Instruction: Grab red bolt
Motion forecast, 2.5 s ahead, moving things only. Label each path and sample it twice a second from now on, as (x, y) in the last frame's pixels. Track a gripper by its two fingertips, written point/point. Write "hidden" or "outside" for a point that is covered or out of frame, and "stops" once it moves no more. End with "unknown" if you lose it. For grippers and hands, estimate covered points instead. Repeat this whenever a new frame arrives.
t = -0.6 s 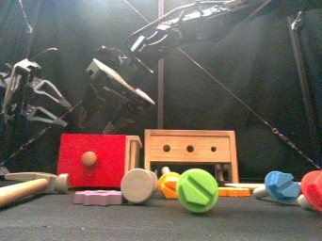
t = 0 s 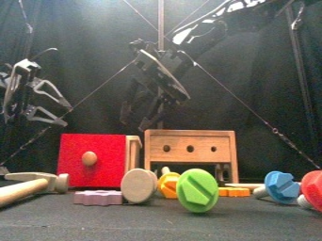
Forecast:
right gripper: (123, 123)/(141, 130) (137, 170)/(150, 170) (129, 178)/(141, 179) (132, 183)/(145, 185) (135, 183)/(148, 184) (137, 183)/(151, 184)

